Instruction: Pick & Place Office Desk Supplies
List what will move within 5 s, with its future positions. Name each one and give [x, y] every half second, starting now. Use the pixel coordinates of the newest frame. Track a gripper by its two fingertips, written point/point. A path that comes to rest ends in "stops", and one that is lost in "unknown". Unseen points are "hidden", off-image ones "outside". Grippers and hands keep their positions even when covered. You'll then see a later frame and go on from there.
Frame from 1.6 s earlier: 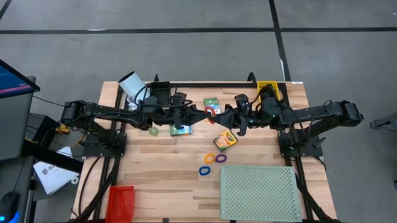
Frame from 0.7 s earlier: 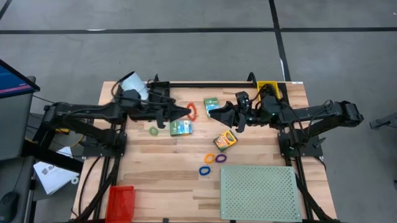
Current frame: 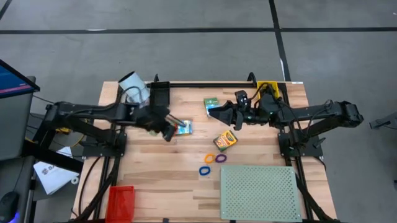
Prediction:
red hair tie: [174, 126] hidden hidden hidden hidden [164, 97] stops
green hair tie: [153, 131] [153, 131] [153, 131] [153, 131] [153, 131] [153, 131] [153, 131] [153, 131] [153, 131] hidden [173, 116]
robot's left gripper: [176, 128]/[176, 128] [168, 99]/[168, 99] [161, 88]/[161, 88] [160, 88]/[161, 89] [157, 88]/[163, 93] [150, 116]/[152, 123] [151, 129]/[157, 135] [155, 132]/[162, 134] [153, 133]/[159, 135] [157, 134]/[157, 134] [176, 121]/[176, 121]

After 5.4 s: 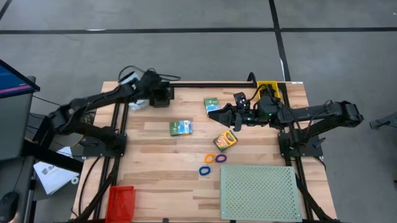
robot's left gripper: [172, 94]/[172, 94] [165, 94]/[165, 94] [163, 94]/[164, 94] [160, 91]/[166, 92] [173, 107]/[175, 109] [179, 152]/[179, 158] [197, 172]/[197, 178] [203, 167]/[204, 173] stops
robot's right gripper: [209, 116]/[208, 113] [209, 116]/[208, 113] [209, 116]/[208, 114] [209, 117]/[208, 114] [209, 116]/[208, 114] [210, 119]/[209, 116] [213, 131]/[210, 128] [223, 149]/[217, 145] [227, 155]/[221, 150] stops

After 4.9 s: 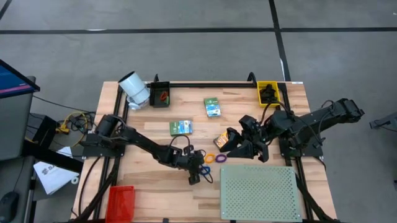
blue hair tie: [205, 170] [204, 169] [205, 166] [198, 156] [182, 130] [166, 103] hidden hidden hidden [159, 102] [159, 99]
robot's left gripper: [201, 163]/[203, 169] [202, 164]/[203, 169] [202, 165]/[203, 166] [198, 157]/[198, 157] [181, 135]/[181, 135] [160, 96]/[160, 96] [153, 80]/[153, 80] [159, 89]/[159, 89] [159, 89]/[159, 89] [158, 89]/[160, 91] [166, 83]/[170, 86]
robot's right gripper: [227, 156]/[221, 152] [227, 157]/[221, 153] [228, 158]/[221, 153] [226, 152]/[219, 148] [222, 136]/[216, 132] [218, 114]/[214, 110] [217, 104]/[214, 101] [217, 101]/[215, 98] [217, 101]/[215, 98] [217, 101]/[215, 98] [211, 114]/[211, 111]

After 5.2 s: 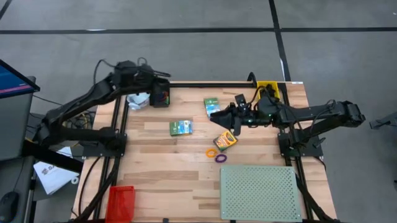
robot's left gripper: [168, 81]/[171, 84] [169, 83]/[170, 86] [171, 83]/[173, 87] [171, 84]/[173, 87] [171, 84]/[173, 86] [172, 86]/[174, 89] [173, 89]/[175, 92] stops
robot's right gripper: [210, 119]/[210, 115] [207, 135]/[208, 129] [204, 155]/[205, 148] [208, 150]/[211, 144] [209, 150]/[209, 143] [207, 153]/[205, 146] [208, 151]/[207, 144] [206, 155]/[205, 148] [205, 154]/[204, 147] [208, 153]/[207, 146] [207, 152]/[207, 149]

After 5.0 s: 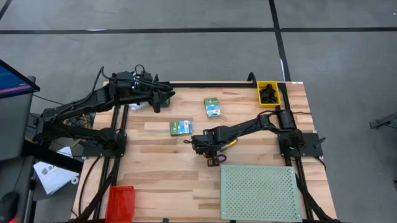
orange hair tie: [208, 155] [207, 160] hidden hidden [196, 110] [196, 113] [195, 116] [195, 117] [196, 117] [196, 117] [182, 109]
robot's left gripper: [173, 89]/[175, 92] [173, 89]/[175, 92] [173, 96]/[175, 100] [181, 110]/[182, 115] [196, 112]/[199, 119] [197, 121]/[199, 128] [189, 113]/[192, 120] [191, 113]/[195, 120] [193, 115]/[194, 118] [193, 116]/[194, 116] [190, 116]/[190, 117]
robot's right gripper: [207, 152]/[207, 150] [206, 154]/[206, 154] [200, 139]/[200, 139] [198, 112]/[198, 112] [198, 110]/[198, 110] [198, 111]/[198, 111] [198, 114]/[198, 114] [198, 115]/[198, 115] [198, 115]/[198, 115] [198, 115]/[198, 115] [197, 114]/[200, 108]

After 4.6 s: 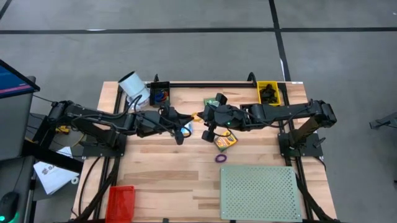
orange hair tie: [196, 117] [180, 107] [164, 98] hidden [164, 100] hidden hidden hidden hidden hidden hidden
robot's left gripper: [193, 116]/[194, 116] [187, 116]/[188, 116] [161, 100]/[161, 100] [158, 93]/[158, 93] [161, 89]/[164, 90] [168, 86]/[172, 87] [174, 88]/[177, 89] [178, 95]/[180, 97] stops
robot's right gripper: [198, 115]/[198, 115] [198, 113]/[201, 106] [205, 106]/[208, 98] [205, 106]/[208, 99] [206, 108]/[209, 101] [215, 125]/[218, 119] [209, 141]/[214, 137] [209, 150]/[217, 144] [208, 154]/[215, 150] [213, 162]/[218, 158] [214, 163]/[219, 160]

